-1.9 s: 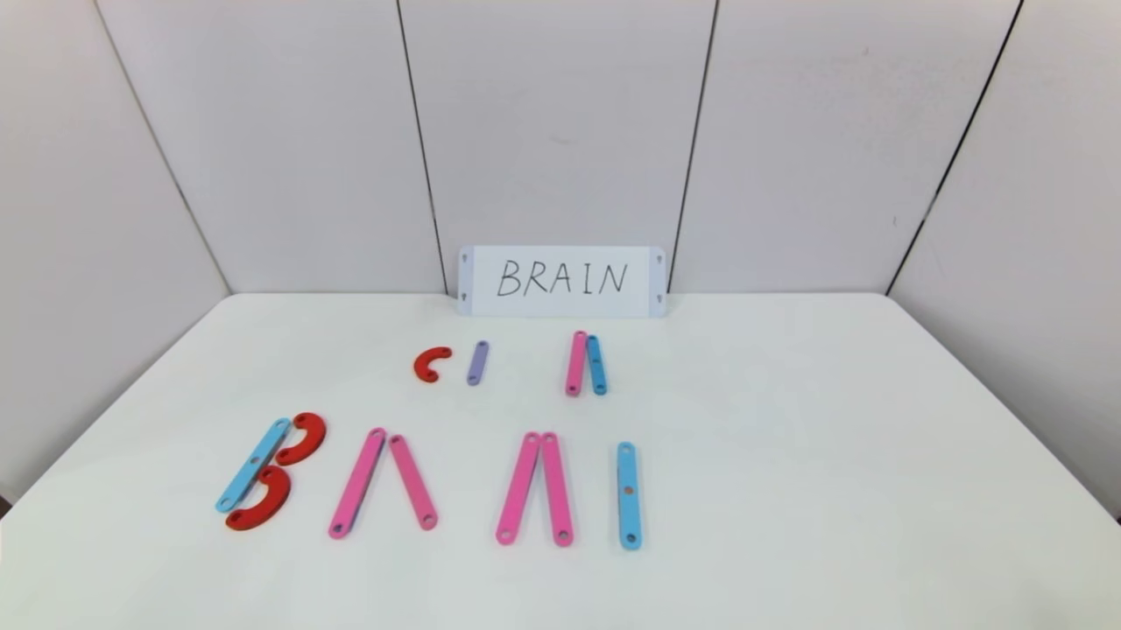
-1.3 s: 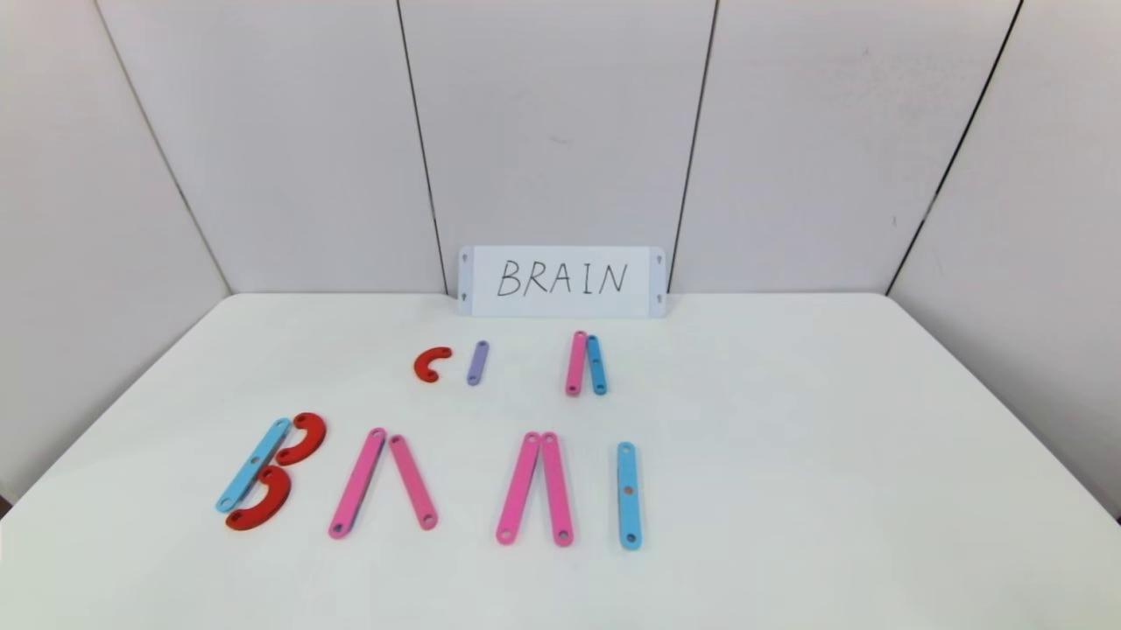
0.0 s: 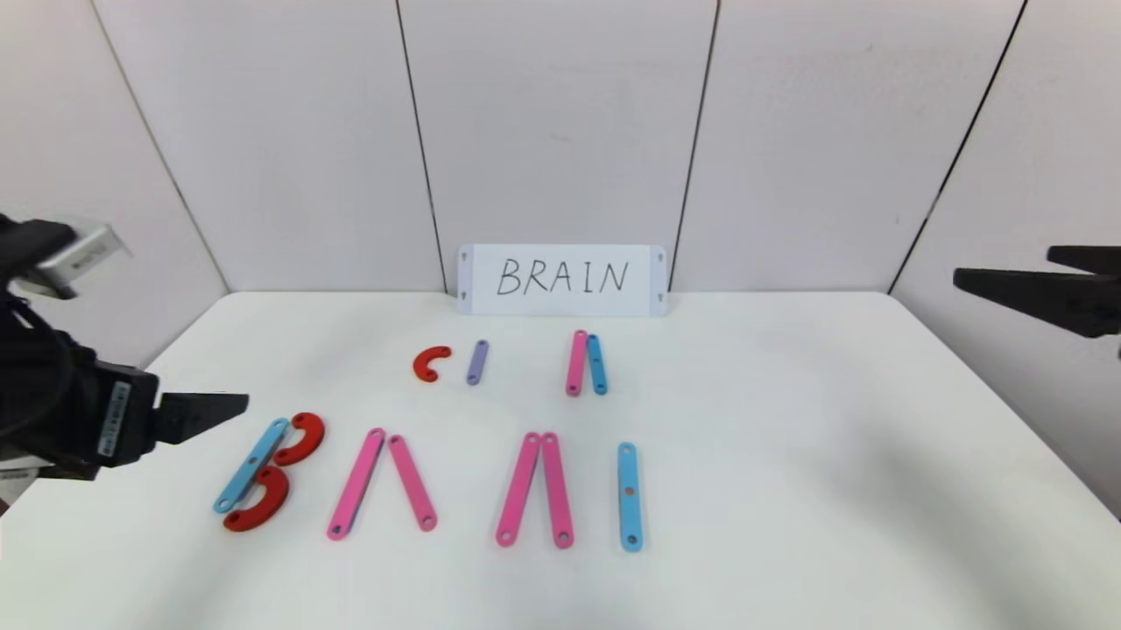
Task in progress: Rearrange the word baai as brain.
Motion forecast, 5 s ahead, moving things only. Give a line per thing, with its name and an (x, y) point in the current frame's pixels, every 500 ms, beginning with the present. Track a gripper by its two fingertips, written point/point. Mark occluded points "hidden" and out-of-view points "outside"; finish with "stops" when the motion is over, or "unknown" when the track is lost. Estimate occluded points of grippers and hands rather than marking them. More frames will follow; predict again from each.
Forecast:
long pink bar: (357, 483) (357, 483) (357, 483) (357, 483) (357, 483) (357, 477) (354, 446) (350, 414) (348, 389) (346, 374) (346, 362)
robot's left gripper: (136, 376)/(240, 401) (255, 413)/(337, 442) (278, 443)/(356, 471) (290, 459)/(368, 484) (303, 464)/(380, 481) (326, 472)/(364, 480) (340, 474)/(352, 477) (346, 443)/(357, 445) (339, 363)/(350, 364) stops
robot's right gripper: (974, 271)/(1062, 258) (843, 296)/(914, 285) (821, 325)/(884, 314) (811, 340)/(874, 329) (811, 343)/(873, 332) (811, 346)/(873, 334) (810, 347)/(872, 335) (810, 346)/(873, 335) (809, 349)/(871, 339) (800, 353)/(861, 343) (799, 356)/(860, 346)

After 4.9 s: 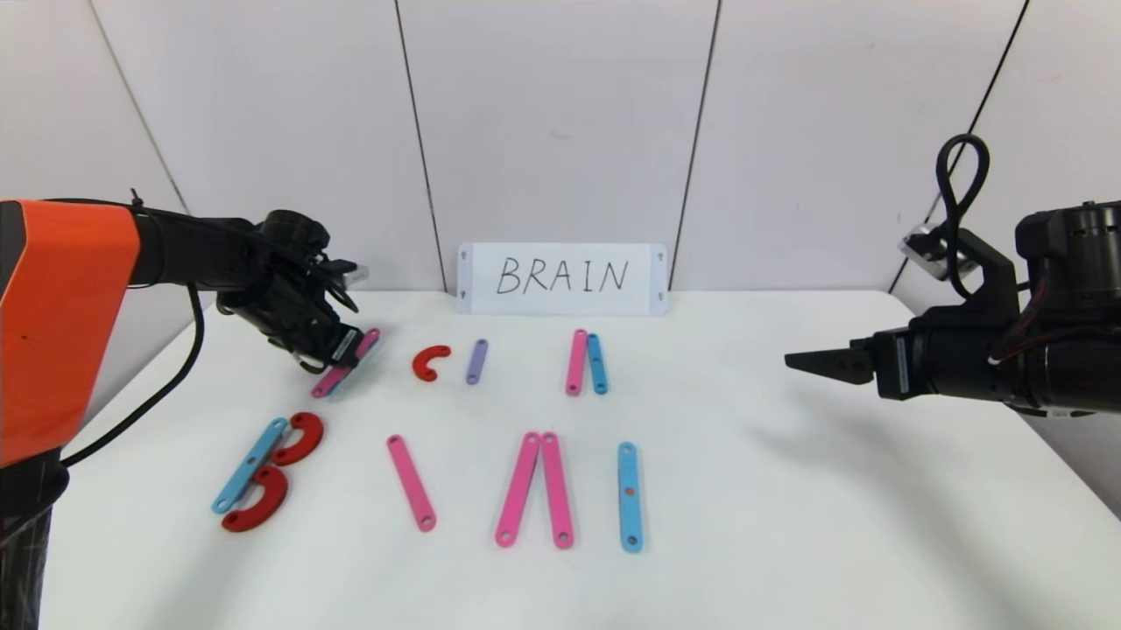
robot's left gripper: (344, 360)/(352, 362) (347, 357)/(355, 359) (344, 355)/(363, 362) (328, 349)/(380, 364) (326, 340)/(387, 345) (322, 360)/(399, 356) (330, 417)/(418, 405) (356, 464)/(448, 443) (359, 487)/(449, 458) (370, 483)/(450, 454) (400, 479)/(422, 472)

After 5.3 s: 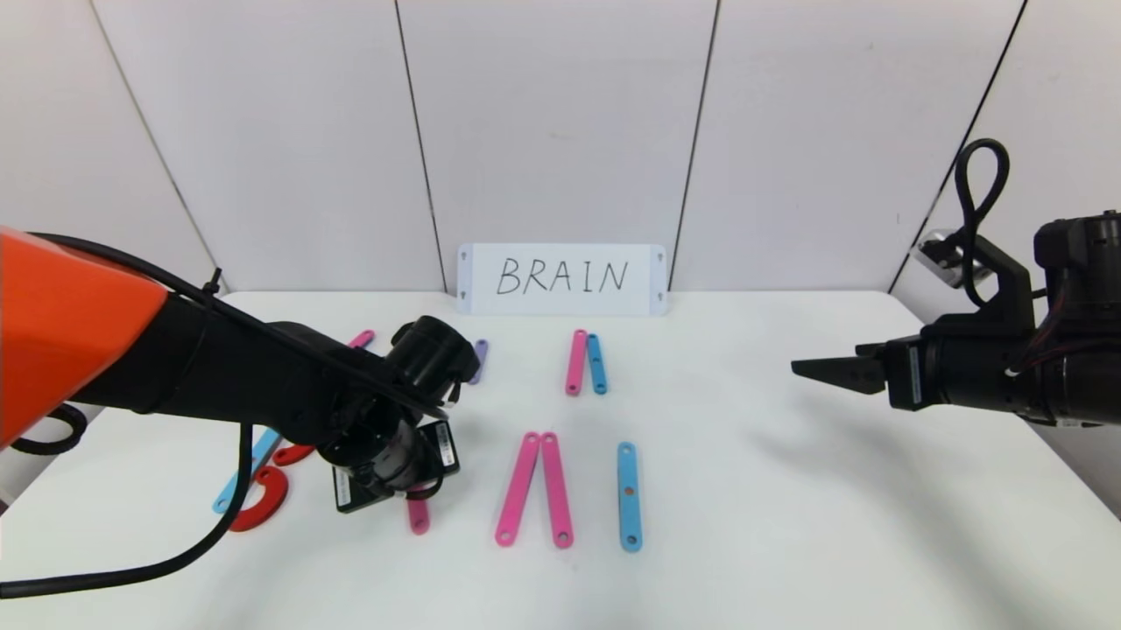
shorter pink bar: (413, 485) (412, 484) (419, 450) (460, 405) (502, 360) (561, 341) (621, 332) (648, 352) (651, 370) (652, 382) (652, 385)
robot's left gripper: (406, 479)/(417, 475) (403, 478)/(415, 474) (409, 441)/(421, 440) (446, 358)/(456, 359) (488, 345)/(498, 347) (550, 337)/(559, 338) (614, 332)/(623, 333) (640, 350)/(649, 352) (645, 370)/(654, 372) (637, 372)/(664, 379) (613, 352)/(677, 364)
robot's right gripper: (806, 363)/(866, 352) (807, 363)/(867, 351) (807, 363)/(867, 352) (807, 363)/(866, 352) (815, 358)/(875, 349) (836, 339)/(893, 334) stops

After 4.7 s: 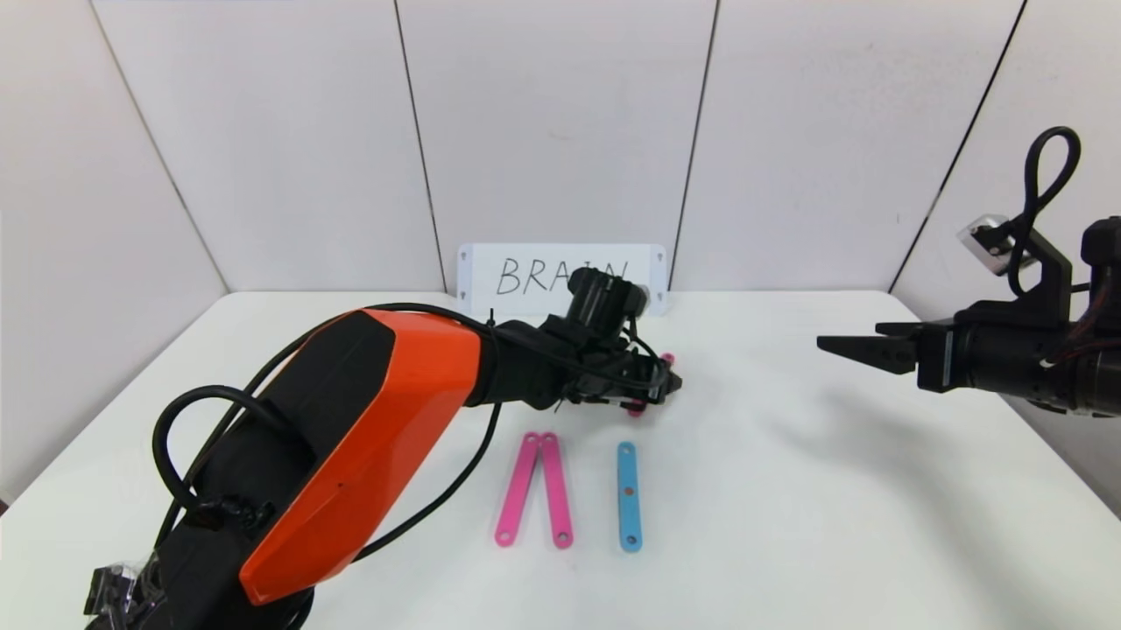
robot's left gripper: (629, 370)/(673, 381) (598, 334)/(663, 344) (529, 305)/(594, 312) (457, 307)/(524, 314) (353, 300)/(421, 305) (301, 319)/(367, 321) (293, 339)/(355, 338) (297, 351)/(357, 348) (295, 357)/(355, 354) (314, 361)/(336, 360) (319, 365)/(329, 364)

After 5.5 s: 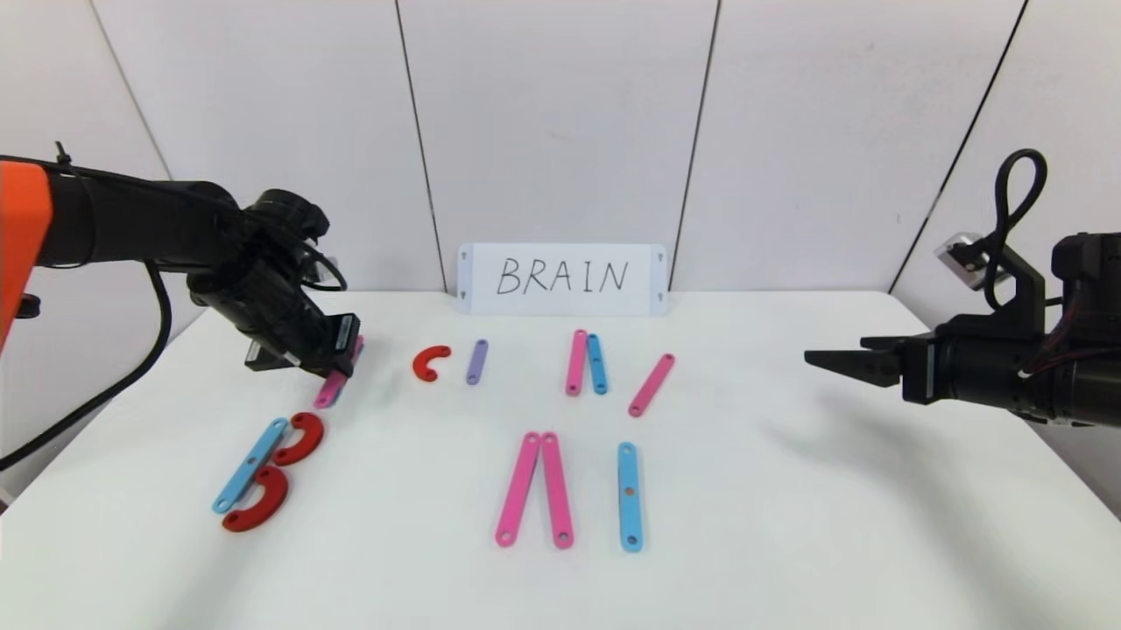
long pink bar: (340, 371) (340, 428) (354, 460) (354, 472) (356, 481) stops
robot's left gripper: (334, 371)/(345, 369) (336, 426)/(348, 425) (351, 460)/(364, 460) (346, 470)/(367, 470) (324, 473)/(397, 475) (344, 465)/(423, 463) (352, 456)/(430, 452) (358, 385)/(432, 383) (374, 360)/(441, 356) (379, 364)/(440, 360) (403, 366)/(421, 365)

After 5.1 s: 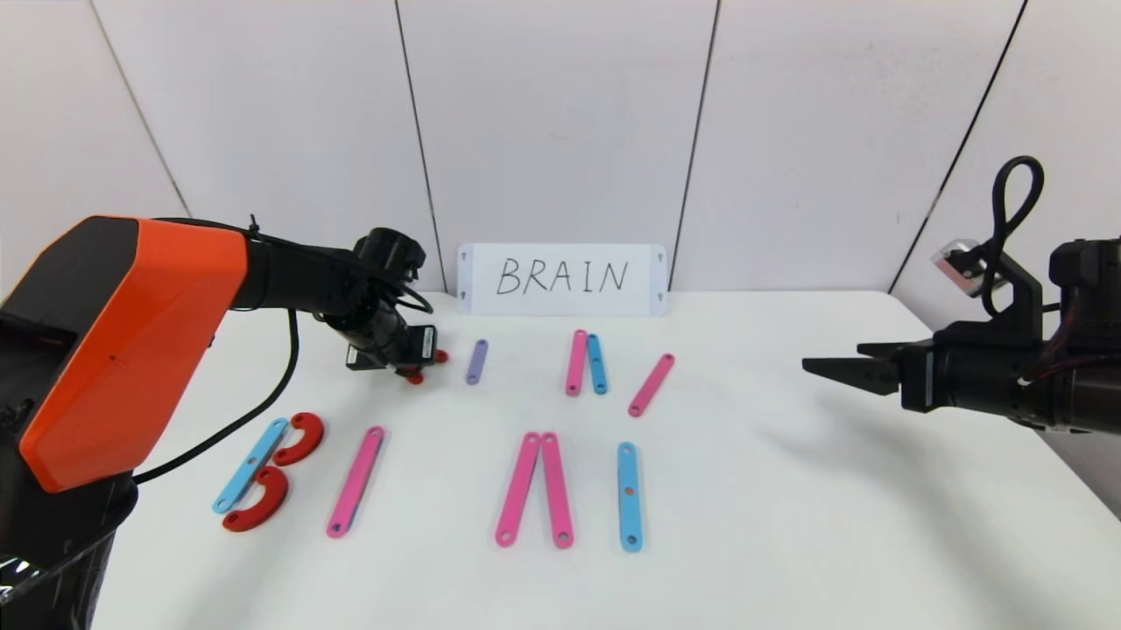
red curved piece: (420, 364) (424, 359) (428, 354) (432, 355) (436, 382) (429, 401) (421, 420) (412, 438) (412, 447) stops
robot's left gripper: (406, 366)/(418, 365) (408, 366)/(417, 366) (409, 347)/(419, 347) (412, 346)/(419, 350) (422, 363)/(424, 371) (432, 394)/(429, 403) (417, 405)/(411, 414) (414, 414)/(407, 423) (413, 421)/(404, 429) (418, 428)/(408, 436) (422, 422)/(411, 431)

